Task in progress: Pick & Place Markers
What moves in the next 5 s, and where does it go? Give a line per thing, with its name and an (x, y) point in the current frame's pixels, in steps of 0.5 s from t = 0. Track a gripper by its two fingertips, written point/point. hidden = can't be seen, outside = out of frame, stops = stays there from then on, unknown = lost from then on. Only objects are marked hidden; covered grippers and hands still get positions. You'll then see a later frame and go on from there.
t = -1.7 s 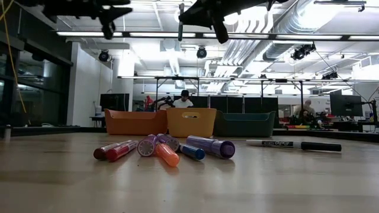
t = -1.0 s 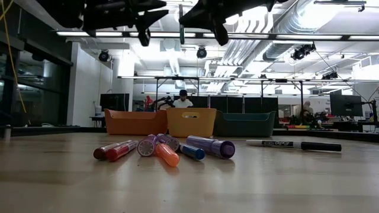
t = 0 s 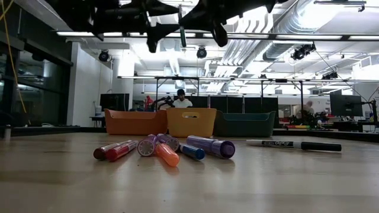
green-capped marker: (182, 27) (183, 31) (183, 34) (183, 34) (177, 42) (153, 70) (137, 85) (124, 108) hidden hidden hidden
robot's left gripper: (183, 25)/(181, 10) (190, 30)/(189, 15) (189, 23)/(189, 21) (189, 22)/(189, 20) (189, 23)/(189, 21) (163, 62)/(163, 61) (147, 84)/(147, 84) (139, 108)/(139, 108) (140, 110)/(138, 111) (140, 101)/(138, 102) (144, 75)/(144, 73)
robot's right gripper: (180, 23)/(180, 24) (179, 27)/(179, 28) (180, 30)/(180, 31) (180, 30)/(180, 31) (179, 28)/(182, 36) (196, 50)/(204, 61) (198, 53)/(206, 64) (199, 55)/(207, 65) (200, 56)/(208, 66) (209, 65)/(217, 74) (230, 76)/(239, 84)

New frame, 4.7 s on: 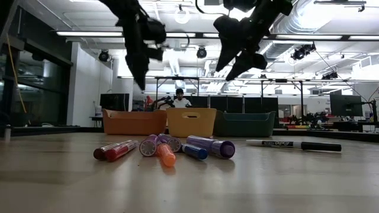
black Expo marker: (294, 145) (294, 145) (294, 145) (294, 145) (294, 145) (294, 145) (292, 146) (286, 136) (254, 86) (221, 29) (199, 8)
robot's left gripper: (143, 91)/(143, 90) (145, 65)/(144, 62) (135, 62)/(133, 58) (127, 71)/(125, 65) (128, 69)/(127, 64) (128, 69)/(127, 64) (128, 69)/(127, 64) (132, 68)/(131, 63) (142, 63)/(141, 57) (178, 26)/(176, 16) (191, 1)/outside
robot's right gripper: (216, 71)/(225, 79) (241, 78)/(249, 86) (260, 85)/(267, 90) (289, 122)/(294, 124) (297, 155)/(303, 151) (302, 166)/(304, 163) (303, 165)/(304, 165) (293, 147)/(293, 146) (255, 92)/(256, 92) (219, 29)/(219, 30) (197, 6)/(198, 8)

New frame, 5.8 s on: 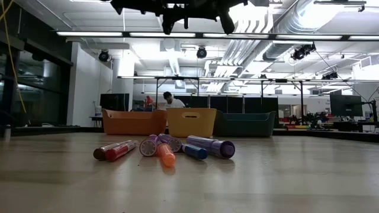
black Expo marker: (186, 7) (187, 10) (181, 19) (175, 27) (153, 57) (138, 85) (126, 103) hidden hidden hidden hidden
robot's left gripper: (197, 12)/(197, 1) (197, 8)/(197, 7) (197, 8)/(197, 6) (196, 9)/(196, 7) (161, 63)/(161, 62) (144, 90)/(144, 90) (136, 106)/(136, 107) (134, 112)/(134, 113) (140, 111)/(139, 112) (140, 110)/(137, 112) (134, 106)/(133, 108)
robot's right gripper: (184, 10)/(185, 12) (185, 16)/(186, 17) (185, 17)/(186, 18) (185, 15)/(191, 25) (206, 31)/(214, 39) (207, 33)/(214, 41) (207, 33)/(214, 41) (207, 33)/(215, 41) (209, 35)/(217, 44) (209, 36)/(217, 44) (212, 39)/(220, 49)

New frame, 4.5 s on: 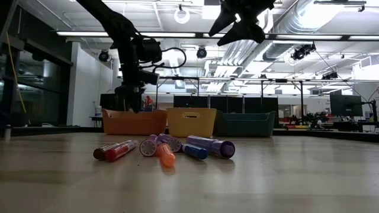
thick purple marker: (211, 147) (211, 147) (211, 147) (211, 147) (211, 147) (211, 147) (214, 147) (219, 146) (225, 146) (231, 146) (236, 120)
blue Expo marker: (193, 150) (193, 150) (193, 150) (193, 150) (193, 150) (193, 150) (196, 151) (199, 151) (203, 151) (207, 151) (212, 151)
orange highlighter: (166, 154) (166, 154) (166, 154) (166, 154) (166, 154) (166, 154) (163, 155) (160, 155) (156, 155) (151, 155) (149, 155)
red marker: (121, 151) (121, 151) (121, 151) (121, 151) (121, 151) (121, 151) (118, 151) (115, 151) (112, 151) (109, 150) (108, 150)
brown marker: (111, 149) (111, 149) (111, 149) (111, 149) (111, 149) (111, 149) (108, 149) (105, 149) (102, 149) (98, 149) (97, 149)
light purple marker: (149, 146) (149, 146) (149, 146) (149, 146) (149, 146) (149, 146) (145, 145) (139, 145) (140, 145) (146, 144) (149, 144)
light purple marker: (170, 143) (170, 143) (170, 143) (170, 143) (170, 143) (170, 143) (166, 143) (161, 143) (163, 143) (169, 143) (172, 143)
robot's left gripper: (140, 110)/(137, 112) (134, 106)/(133, 108) (138, 80)/(138, 79) (143, 54)/(141, 50) (140, 51)/(136, 47) (138, 29)/(133, 25) (133, 30)/(126, 25) (133, 30)/(126, 25) (134, 30)/(127, 24) (134, 30)/(127, 24) (137, 27)/(131, 21)
robot's right gripper: (209, 36)/(217, 44) (212, 39)/(220, 49) (205, 21)/(212, 35) outside/(208, 6) outside/(193, 5) (194, 79)/(212, 84) (194, 121)/(211, 123) (206, 161)/(224, 161) (221, 172)/(232, 171) (224, 167)/(229, 166) (227, 123)/(231, 123)

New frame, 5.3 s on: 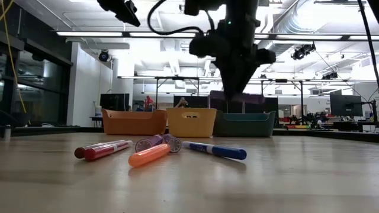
thick purple marker: (237, 97) (238, 90) (245, 94) (247, 96) (248, 105) hidden hidden hidden hidden hidden hidden
robot's left gripper: (139, 26)/(133, 20) (142, 24)/(139, 16) (143, 25)/(143, 16) (143, 27)/(143, 19) (143, 25)/(143, 16) (140, 10)/outside (138, 4)/outside (127, 18)/(124, 3) (105, 9)/outside (94, 9)/outside (87, 4)/outside
robot's right gripper: (230, 100)/(234, 100) (234, 91)/(236, 90) (243, 96)/(243, 96) (248, 98)/(248, 98) (248, 108)/(248, 107) (246, 117)/(246, 116) (246, 117)/(247, 115) (240, 91)/(242, 91) (222, 62)/(225, 66) (213, 36)/(218, 43) (176, 51)/(178, 54)

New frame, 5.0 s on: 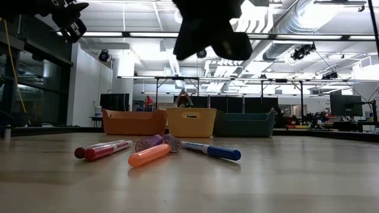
blue Expo marker: (211, 150) (211, 150) (212, 150) (214, 150) (216, 150) (220, 149) (224, 149) (229, 149) (234, 149) (229, 117) (206, 80)
robot's left gripper: (87, 4)/outside (84, 11)/outside (81, 13)/outside (80, 15)/outside (78, 19)/outside (78, 19)/outside (78, 19)/outside (75, 23)/(64, 3) (77, 25)/(66, 5) (86, 33)/(79, 16) (116, 21)/(109, 5)
robot's right gripper: (175, 54)/(176, 56) (180, 98)/(188, 103) (187, 115)/(207, 121) (191, 133)/(212, 136) (202, 160)/(223, 158) (219, 166)/(238, 160) (226, 166)/(243, 160) (241, 165)/(244, 164) (241, 164)/(242, 163) (229, 122)/(231, 122) (191, 57)/(192, 58)

